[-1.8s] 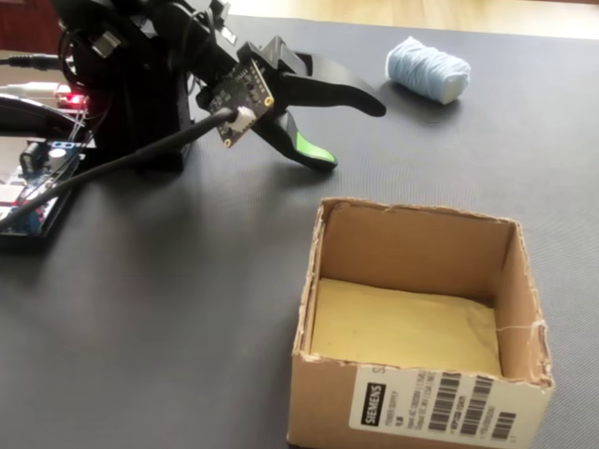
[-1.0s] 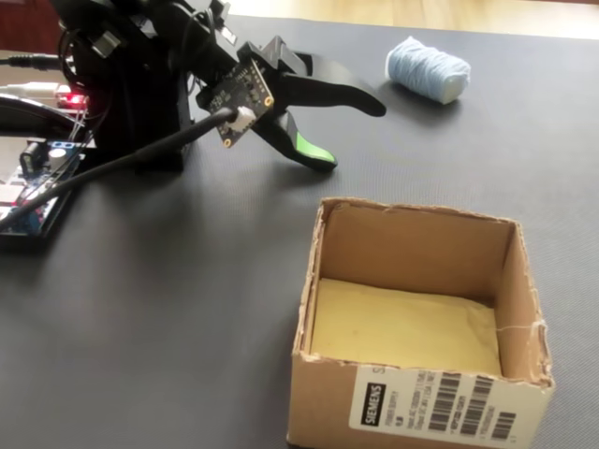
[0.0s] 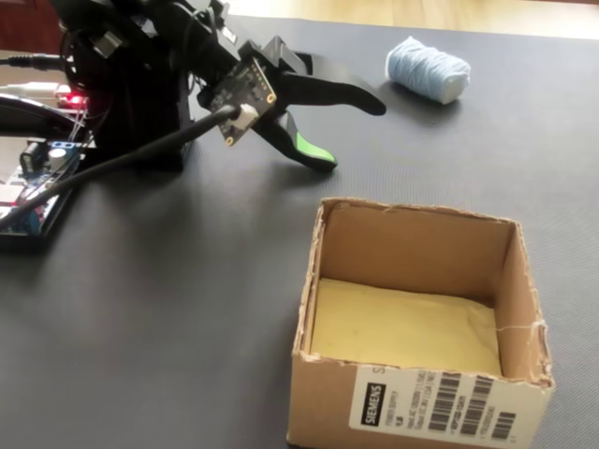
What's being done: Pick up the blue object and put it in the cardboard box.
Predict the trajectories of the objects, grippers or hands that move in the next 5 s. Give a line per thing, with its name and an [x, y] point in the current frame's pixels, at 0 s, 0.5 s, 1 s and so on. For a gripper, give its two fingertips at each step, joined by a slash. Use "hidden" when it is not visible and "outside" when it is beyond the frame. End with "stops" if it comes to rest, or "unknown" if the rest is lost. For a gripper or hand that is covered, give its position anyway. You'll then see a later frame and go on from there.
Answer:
light blue yarn spool: [428, 71] [428, 71] [428, 71] [428, 71] [428, 71] [428, 71] [431, 71] [437, 69] [444, 67] [439, 65] [434, 63]
black robot gripper: [334, 166]/[383, 111] [333, 151]/[379, 92] [326, 131]/[364, 69] [337, 95]/[380, 35] [366, 73]/[414, 20] [392, 66]/[444, 20] [391, 91]/[442, 53] [404, 89]/[448, 54] [416, 86]/[454, 55] [414, 84]/[453, 49] [411, 81]/[451, 42]

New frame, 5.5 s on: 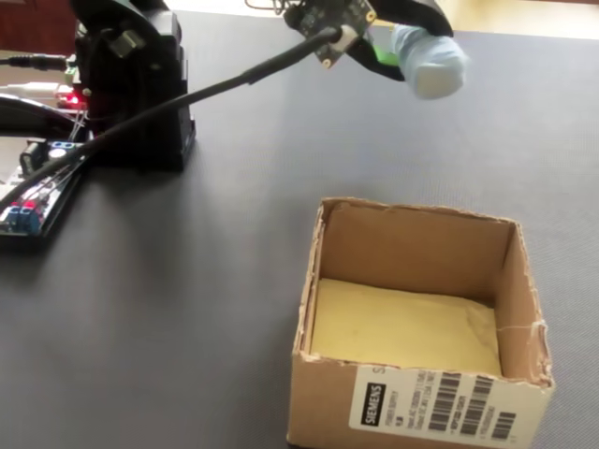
light blue yarn spool: [429, 61] [449, 121] [469, 181] [442, 235] [419, 309] [411, 322] [407, 320] stops
black robot gripper: [409, 79]/[450, 36] [428, 130]/[476, 102] [447, 181]/[502, 168] [425, 222]/[480, 217] [436, 234]/[485, 215] [430, 184]/[480, 148] [417, 120]/[471, 68] [364, 143]/[417, 98] [338, 166]/[388, 119] [334, 170]/[383, 122] [333, 170]/[382, 123]

